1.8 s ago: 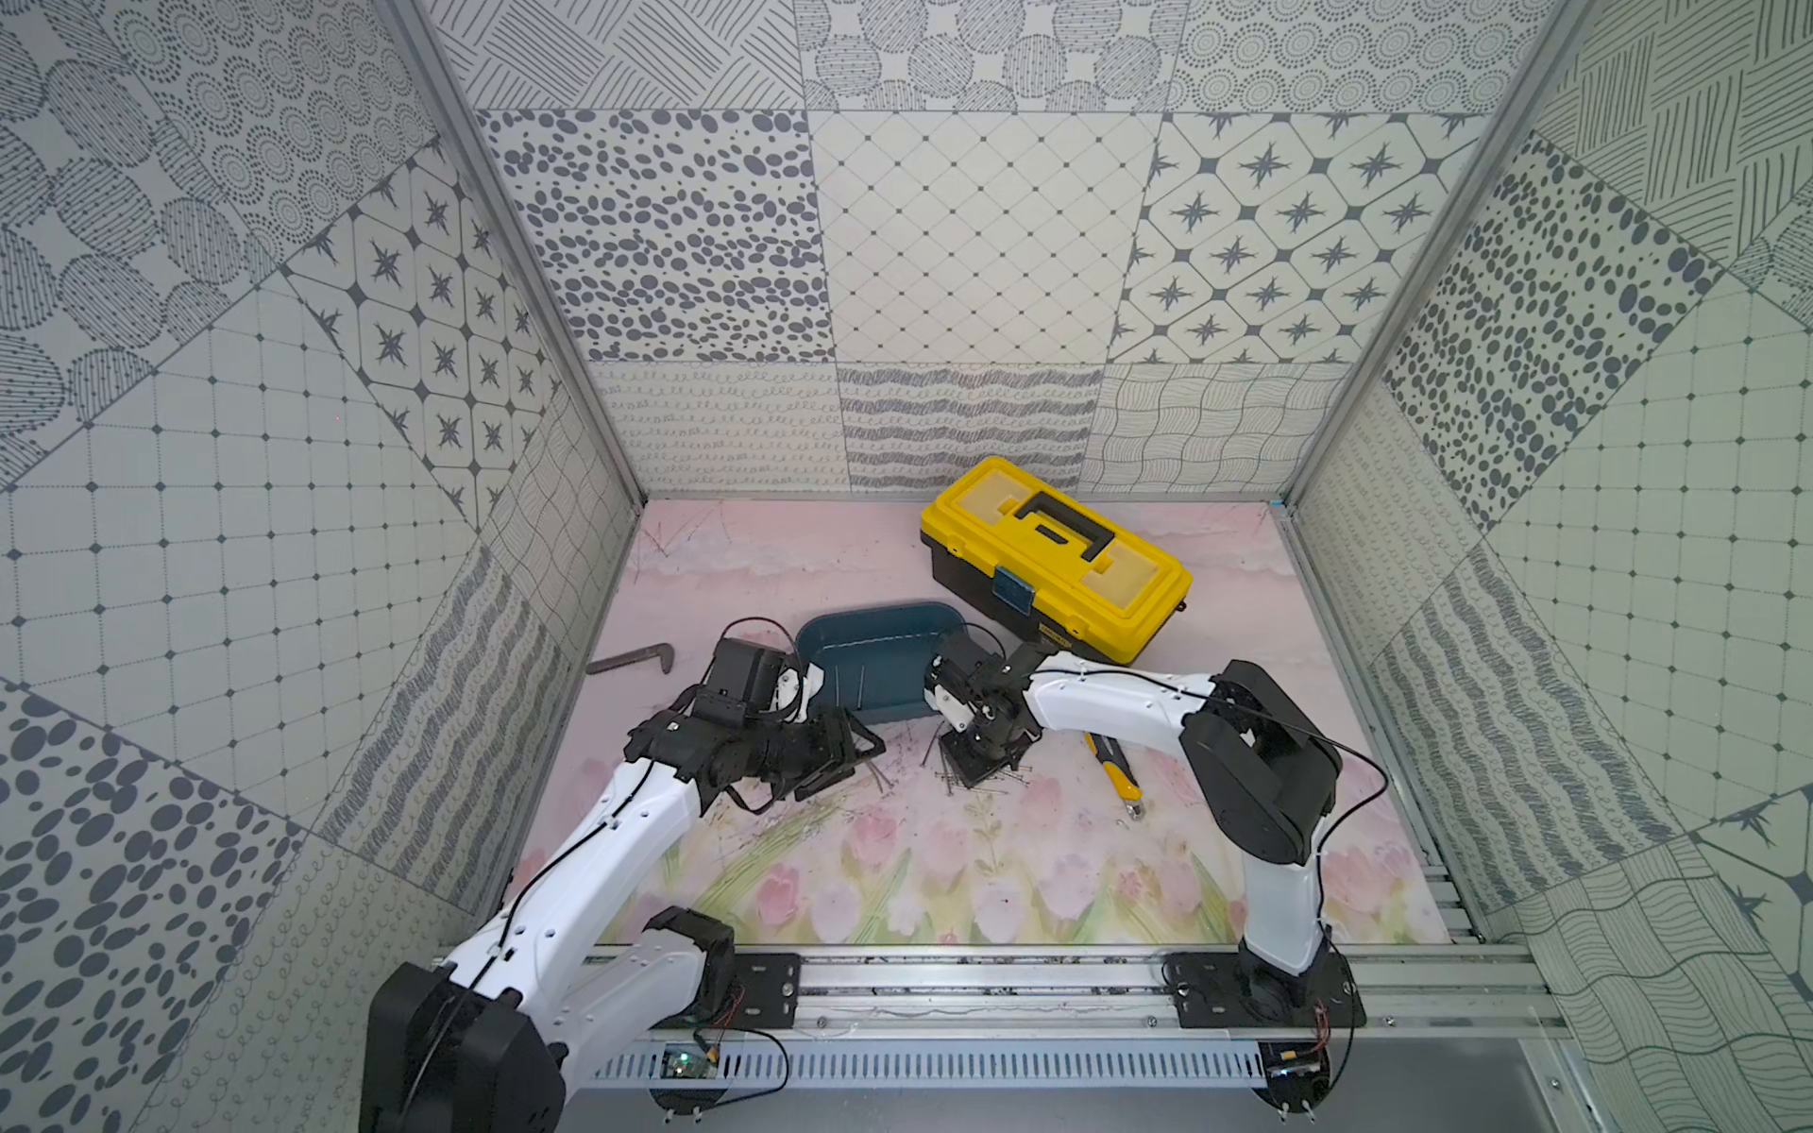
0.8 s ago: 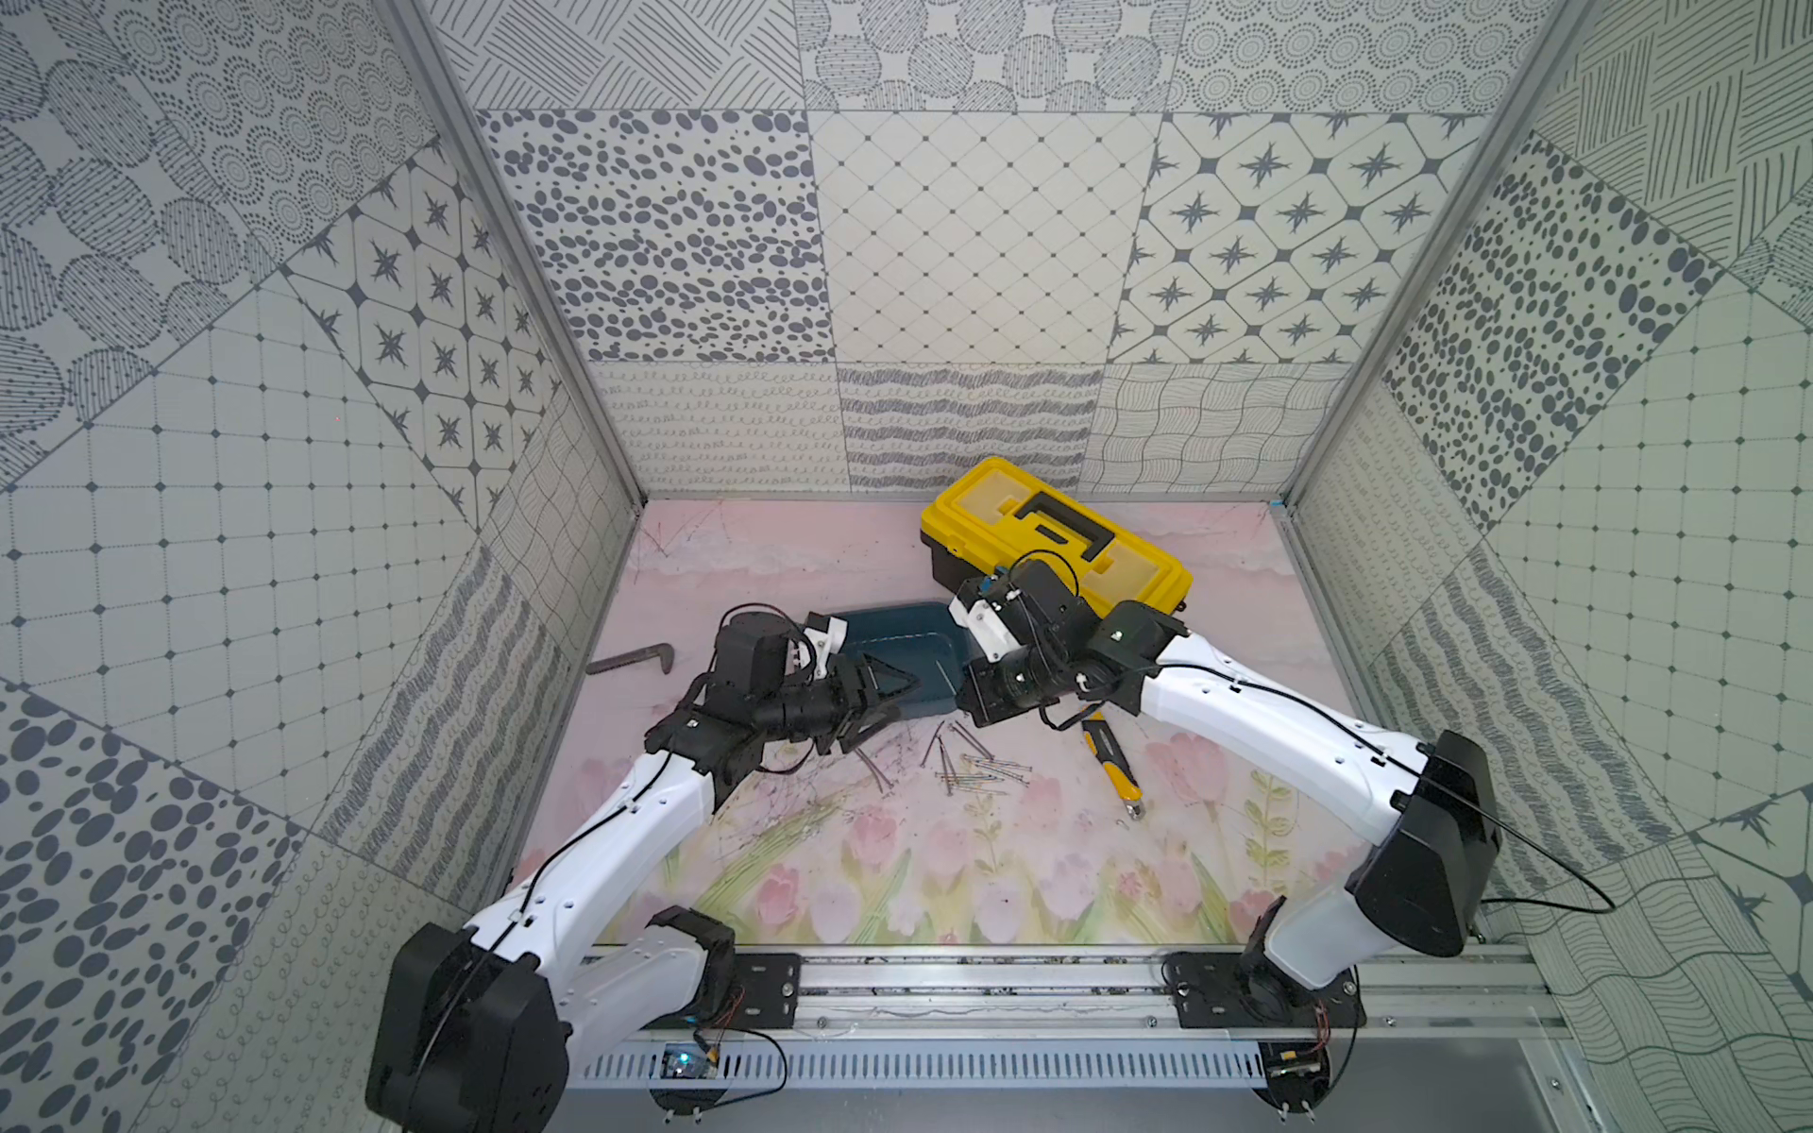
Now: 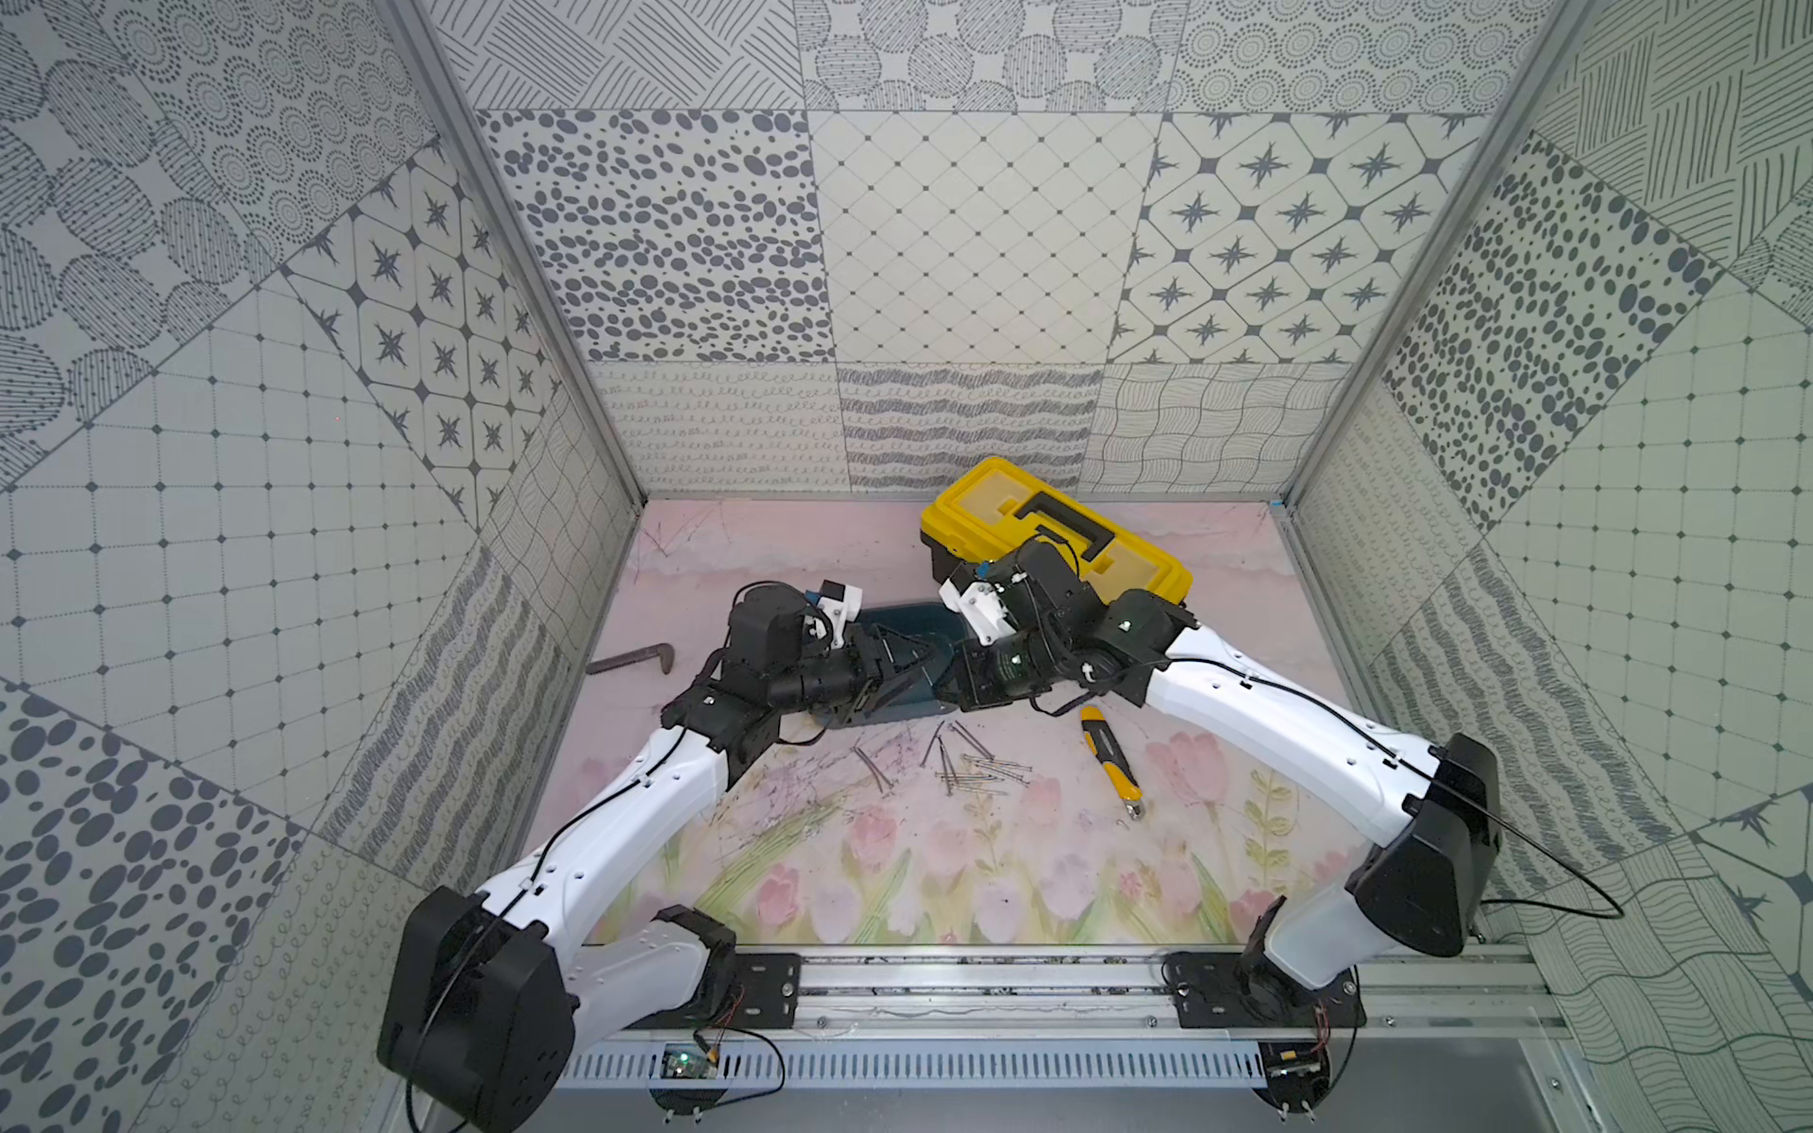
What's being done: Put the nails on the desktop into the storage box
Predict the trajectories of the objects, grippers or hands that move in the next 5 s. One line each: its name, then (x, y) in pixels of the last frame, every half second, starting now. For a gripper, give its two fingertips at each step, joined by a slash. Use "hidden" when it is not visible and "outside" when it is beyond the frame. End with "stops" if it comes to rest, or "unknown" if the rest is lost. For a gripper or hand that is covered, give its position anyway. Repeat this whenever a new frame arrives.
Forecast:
thin steel nail: (926, 683) (924, 680) (917, 673) (904, 655) (891, 655) (883, 665) stops
robot's left gripper: (921, 673)/(935, 652) (927, 660)/(935, 650) (928, 653)/(930, 652) (912, 628)/(913, 626) (893, 642)/(895, 641) (885, 658)/(887, 658) (876, 669)/(885, 667) (869, 654)/(885, 651) (858, 684)/(885, 673) (838, 772)/(866, 756) (829, 797)/(858, 778)
robot's right gripper: (935, 692)/(936, 692) (931, 689)/(933, 689) (924, 685)/(940, 684) (949, 658)/(977, 653) (961, 671)/(989, 661) (973, 683)/(1003, 672) (985, 679)/(1016, 667) (993, 698)/(1024, 687) (1001, 747)/(1027, 736) (967, 792)/(991, 778) (943, 785)/(965, 771)

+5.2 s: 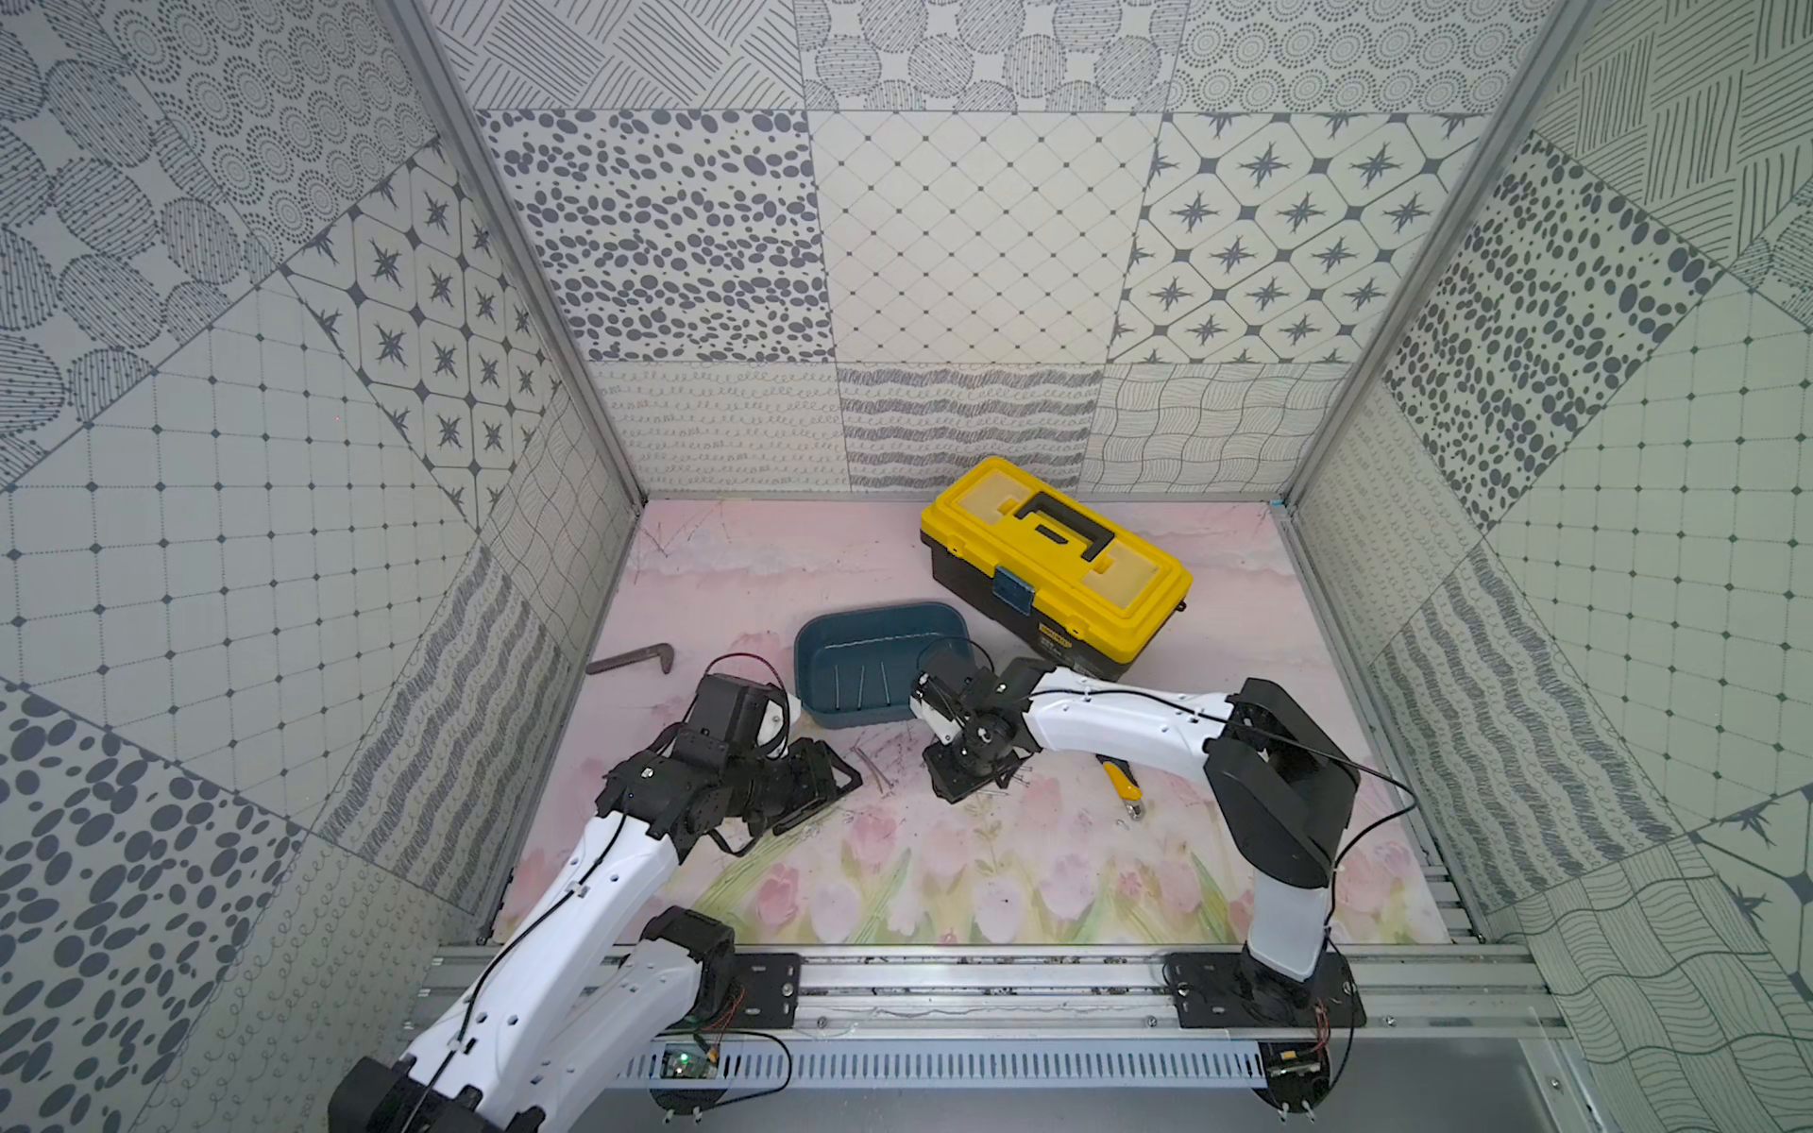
thin steel nail: hidden hidden hidden hidden (931, 735) (919, 699) (912, 693) (914, 686) (917, 673) (912, 658) (907, 652)
robot's left gripper: (829, 798)/(858, 780) (831, 792)/(862, 774) (831, 793)/(863, 776) (835, 797)/(867, 779) (866, 761)/(895, 734) (902, 690)/(921, 663) (913, 668)/(924, 654) (918, 667)/(926, 657) (926, 663)/(927, 662) (918, 640)/(919, 639) (906, 643)/(907, 643)
robot's right gripper: (936, 792)/(958, 780) (943, 801)/(963, 792) (943, 790)/(956, 785) (963, 784)/(967, 782) (969, 735)/(973, 734) (922, 714)/(926, 714) (912, 711)/(915, 710) (920, 697)/(923, 698) (914, 692)/(933, 694) (948, 679)/(976, 679) (972, 694)/(1002, 686)

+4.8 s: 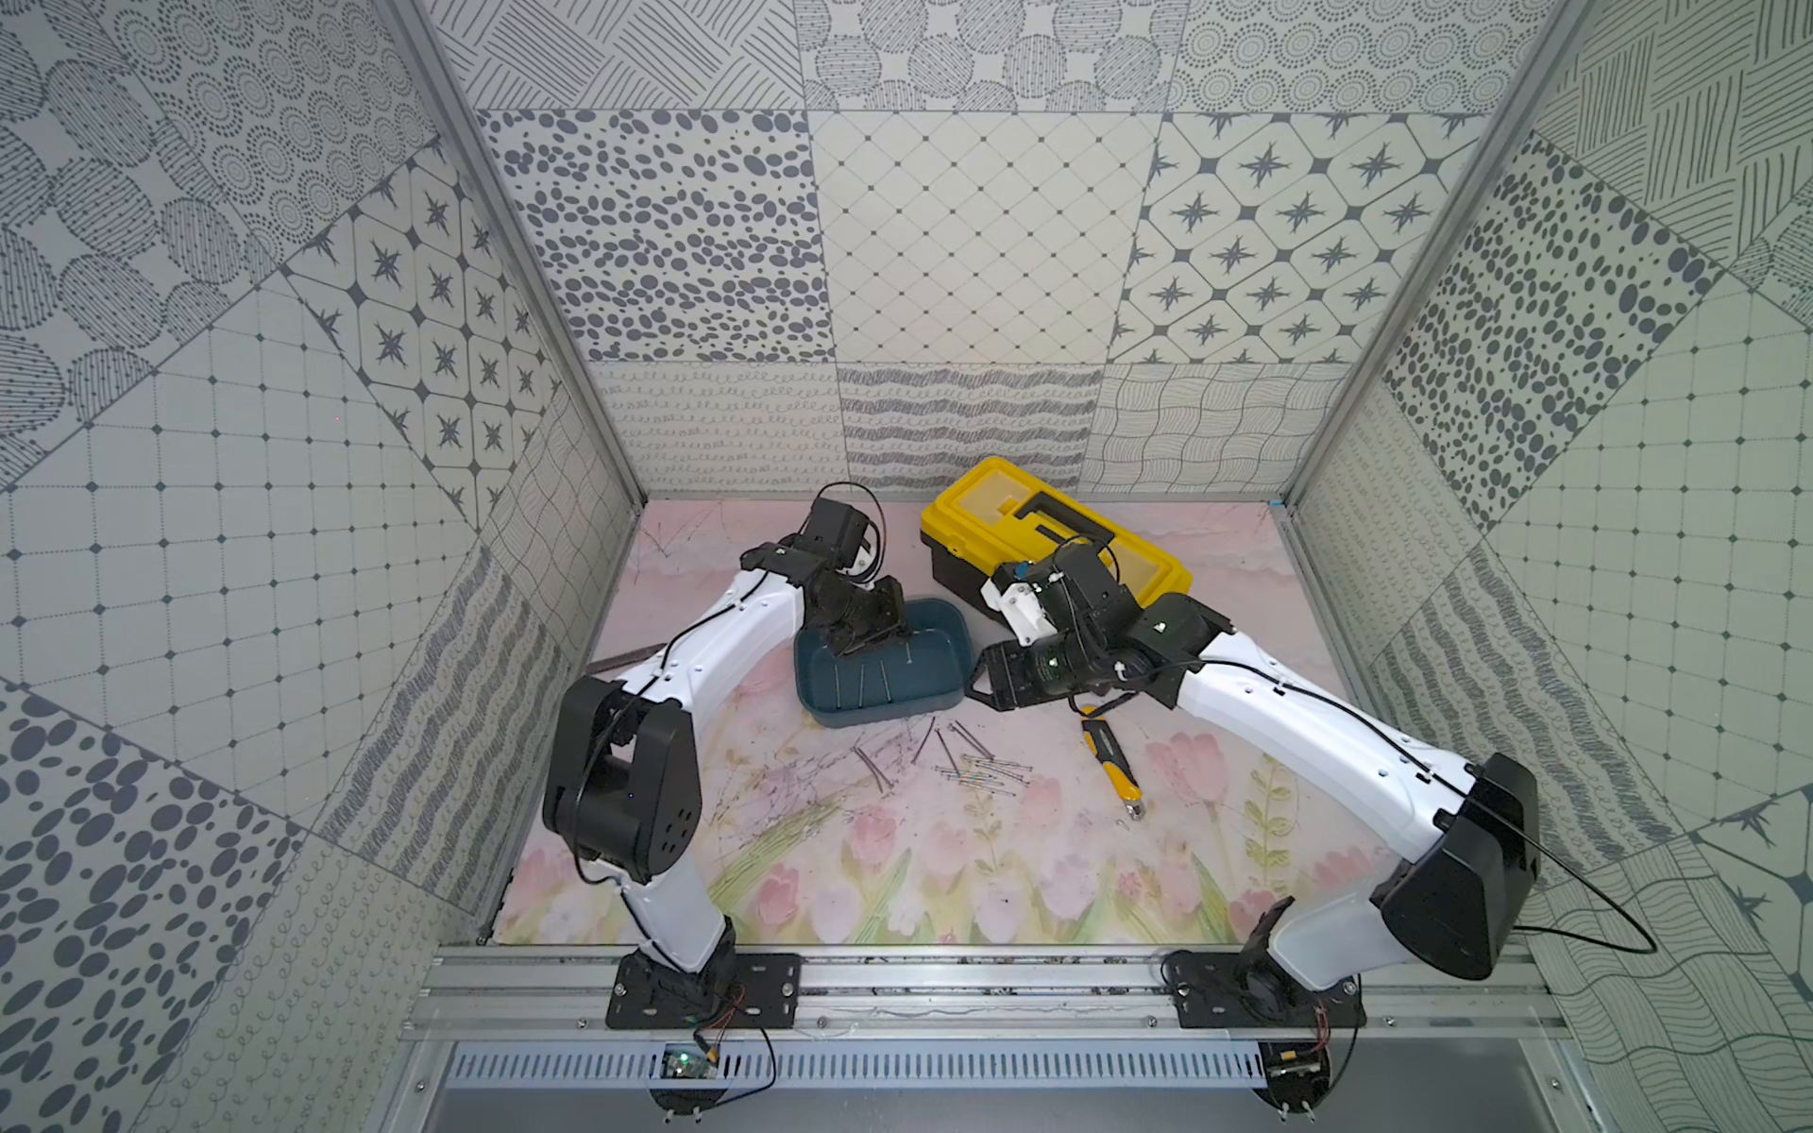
robot's left gripper: (909, 637)/(910, 636) (901, 657)/(903, 657) (902, 668)/(903, 667) (893, 662)/(910, 657) (899, 675)/(927, 674) (877, 776)/(913, 786) (892, 773)/(926, 784) (905, 759)/(935, 770) (918, 745)/(933, 751) (923, 746)/(924, 747) (918, 758)/(919, 758)
robot's right gripper: (965, 690)/(995, 685) (977, 693)/(1006, 685) (989, 698)/(1020, 689) (994, 700)/(1025, 691) (998, 707)/(1028, 698) (997, 702)/(1027, 696) (1013, 700)/(1043, 695) stops

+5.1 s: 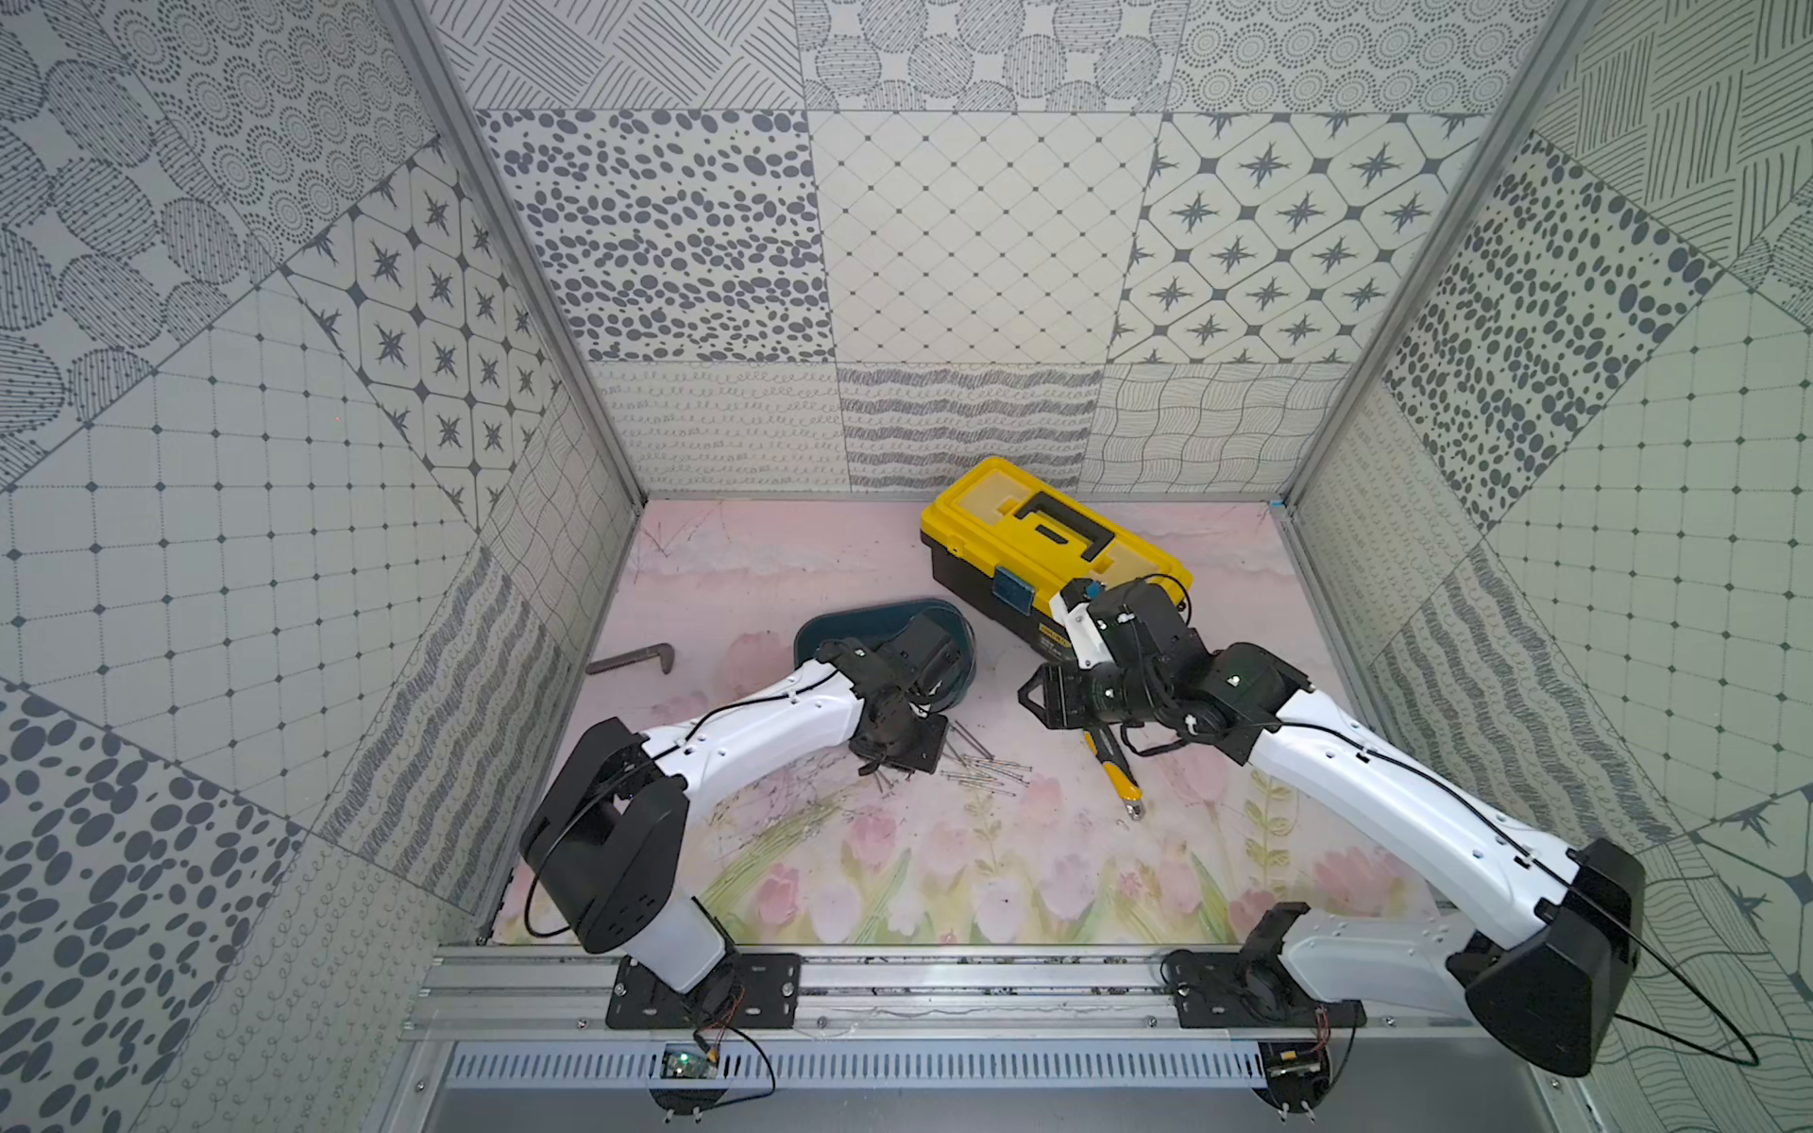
thin steel nail: hidden (921, 708) (928, 687) (934, 675) (935, 672) (935, 670) (935, 662) (923, 647) (921, 651) (924, 663) (926, 671)
robot's left gripper: (916, 758)/(917, 758) (915, 722)/(916, 722) (928, 692)/(929, 691) (933, 687)/(934, 687) (933, 684)/(934, 684) (933, 682)/(934, 682) (902, 673)/(925, 660) (835, 708)/(872, 684) (803, 733)/(846, 703) stops
robot's right gripper: (1021, 696)/(1052, 693) (962, 668)/(989, 675) (936, 665)/(961, 681) (930, 667)/(948, 680) (926, 668)/(939, 678) (929, 669)/(930, 670) (927, 651)/(929, 652) (913, 625)/(915, 625) (911, 635)/(914, 634) (913, 648)/(915, 647) (918, 666)/(927, 662)

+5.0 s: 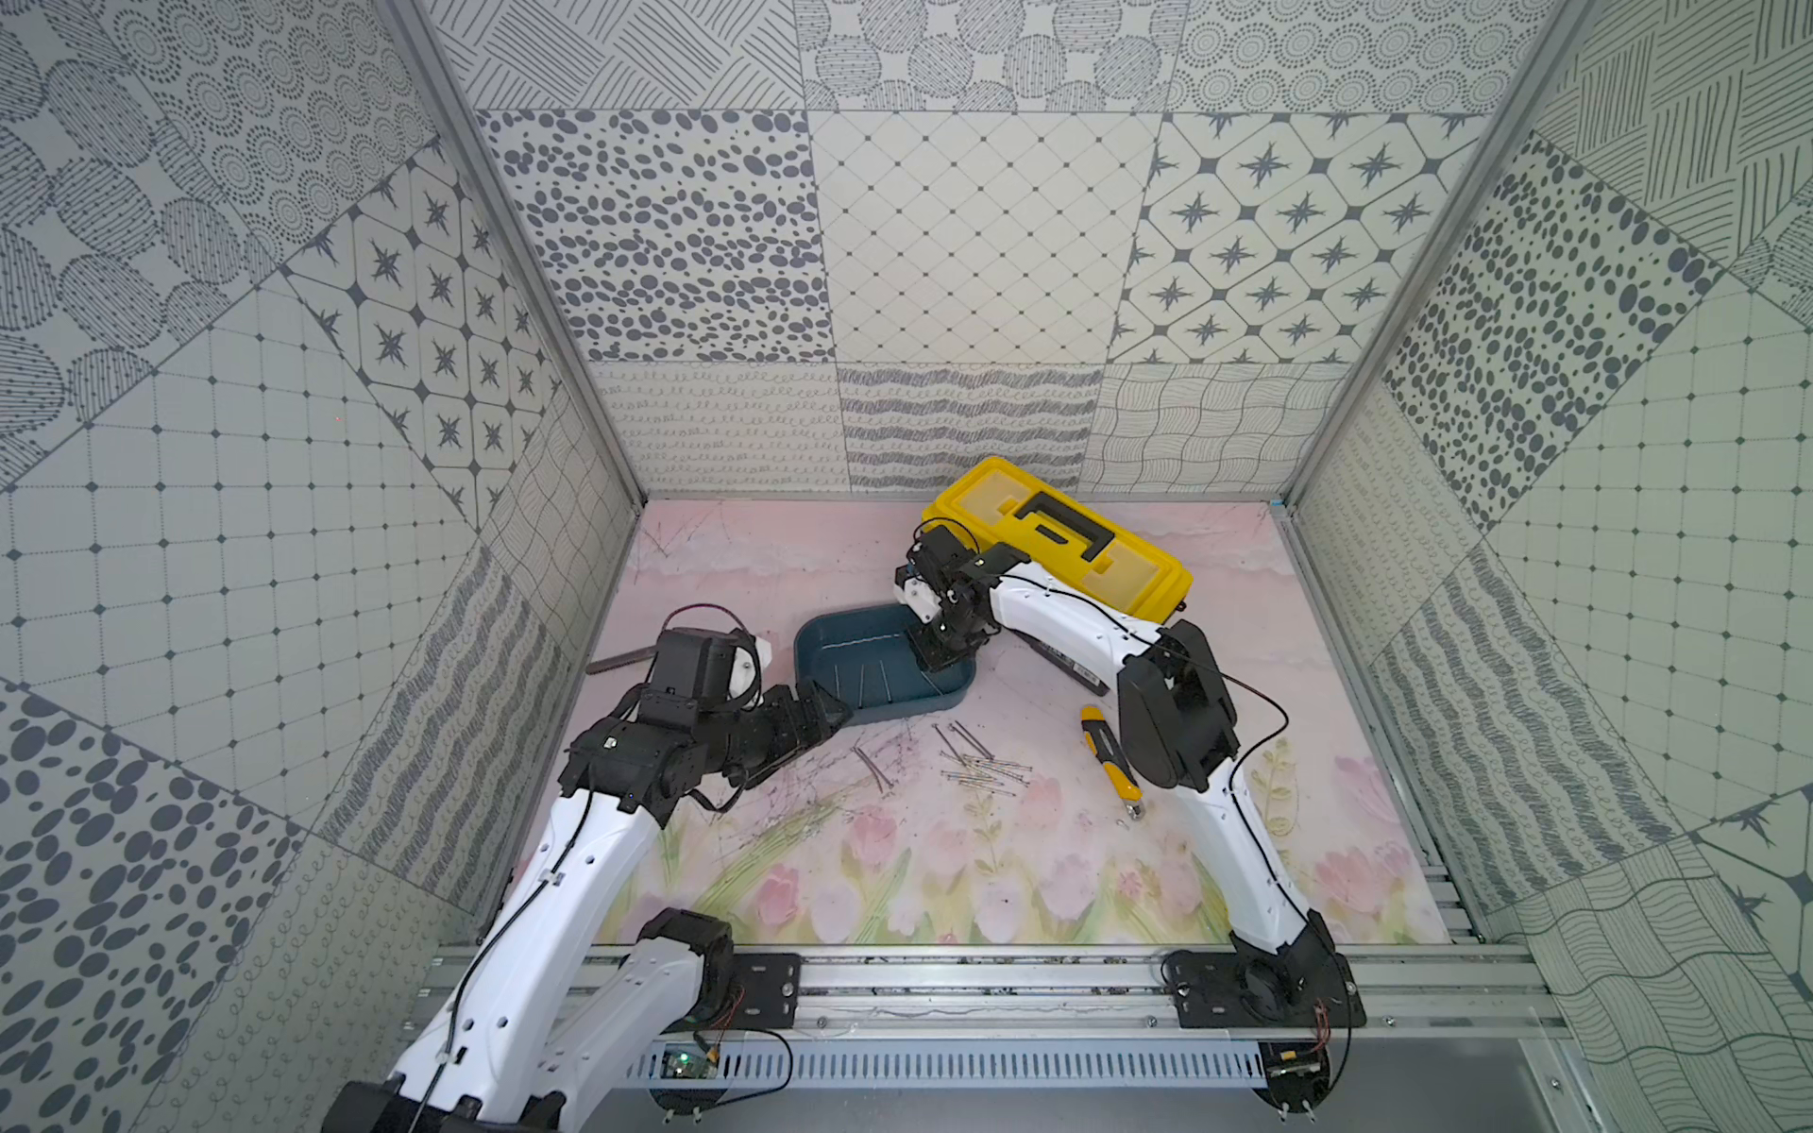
thin steel nail: (873, 768) (873, 768) (873, 768) hidden hidden hidden hidden hidden hidden hidden (956, 737)
robot's left gripper: (799, 745)/(849, 712) (792, 758)/(846, 720) (766, 788)/(828, 740) (739, 823)/(804, 770) (732, 839)/(799, 785) (730, 842)/(797, 789) (730, 841)/(798, 790) (733, 844)/(801, 793) (777, 817)/(834, 769) (826, 771)/(864, 726) (830, 763)/(867, 718)
robot's right gripper: (918, 666)/(927, 662) (915, 650)/(930, 643) (900, 776)/(915, 765) (882, 797)/(897, 785) (872, 785)/(888, 772) (869, 785)/(884, 773) (880, 782)/(887, 776) (908, 789)/(911, 787) (940, 767)/(942, 765) (956, 743)/(958, 742) (980, 750)/(982, 749)

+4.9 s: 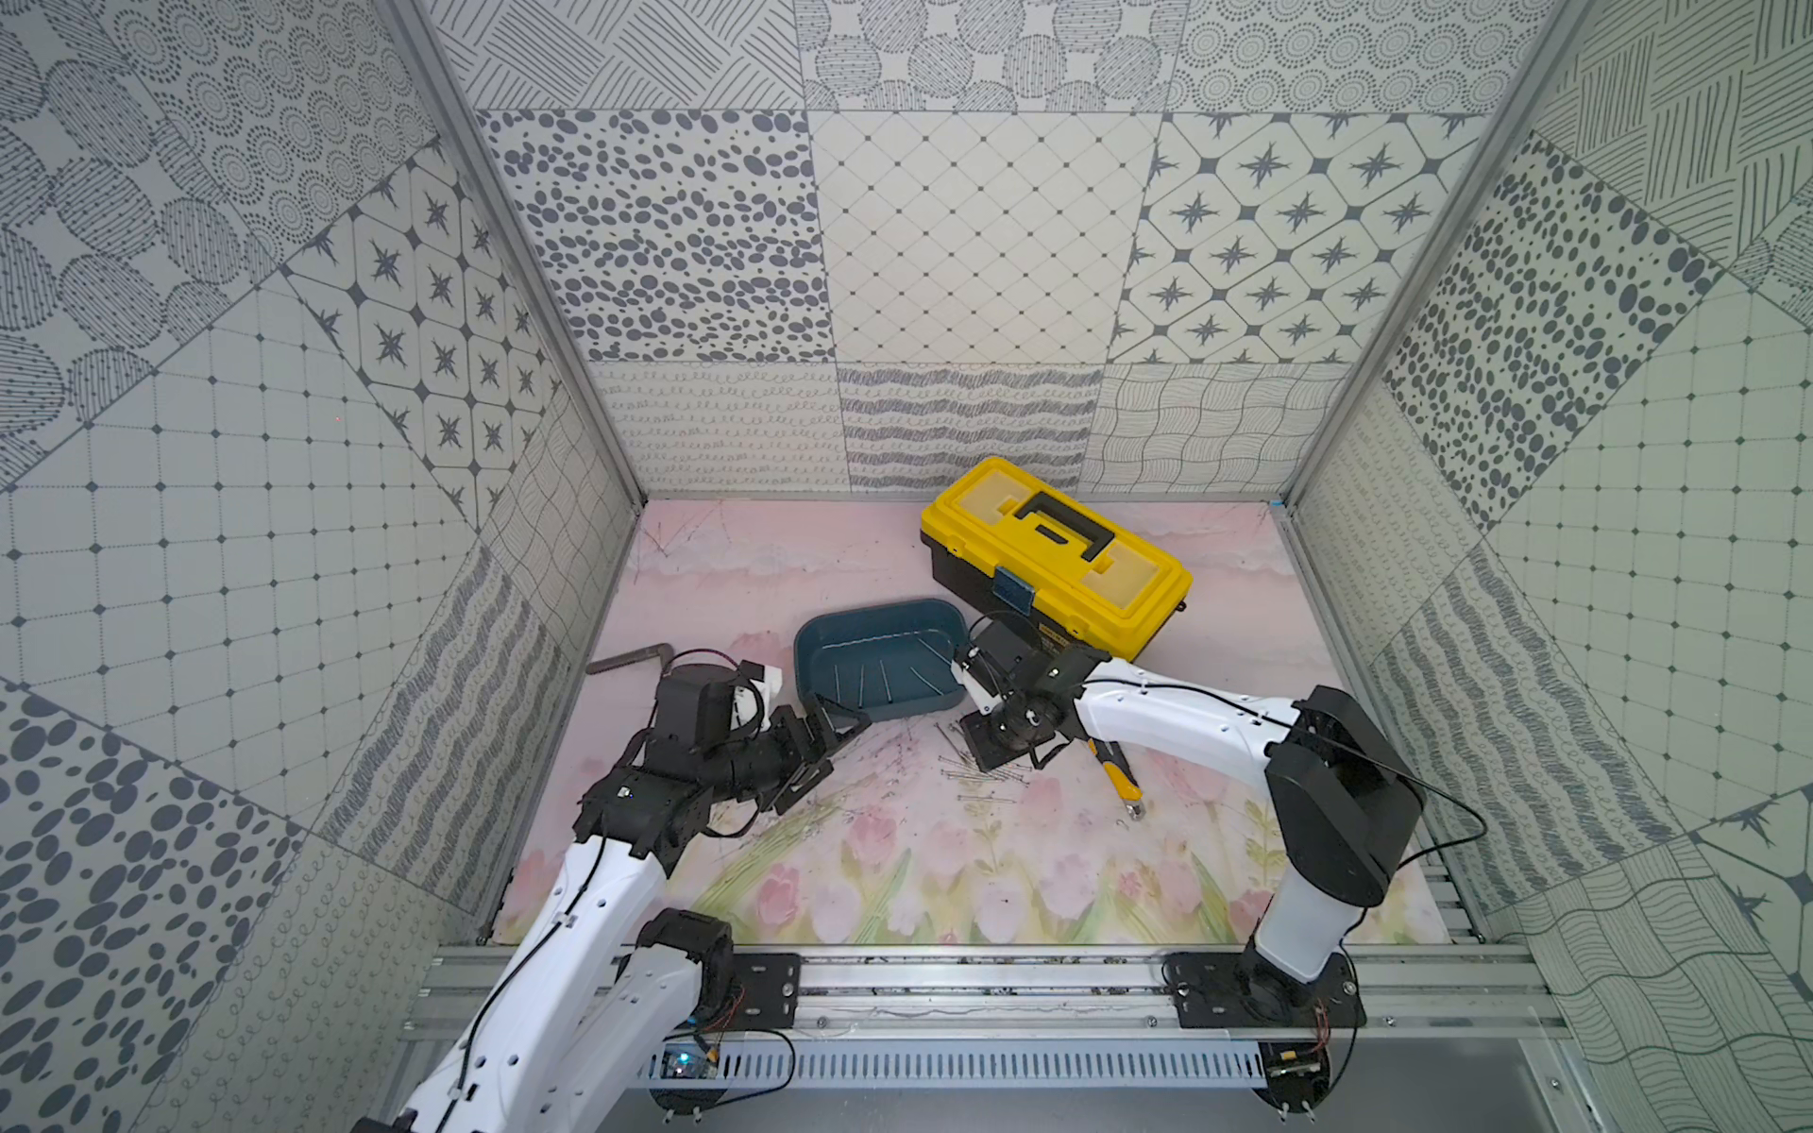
thin steel nail: (960, 745) (937, 705) (921, 695) (916, 694) (915, 694) (913, 691) (914, 677) stops
robot's left gripper: (830, 764)/(866, 719) (858, 748)/(893, 707) (900, 703)/(929, 674) (908, 693)/(926, 676) (913, 686)/(923, 677) (917, 683)/(919, 682) (918, 670)/(920, 669) (911, 652)/(913, 650) (915, 653)/(917, 652) stops
robot's right gripper: (978, 749)/(980, 748) (952, 712)/(954, 711) (923, 708)/(925, 708) (920, 707)/(921, 707) (916, 707)/(918, 707) (915, 705)/(917, 704) (927, 676)/(945, 677) (970, 677)/(991, 670) (1006, 678)/(1030, 668) (1032, 690)/(1057, 680) (1034, 697)/(1060, 687)

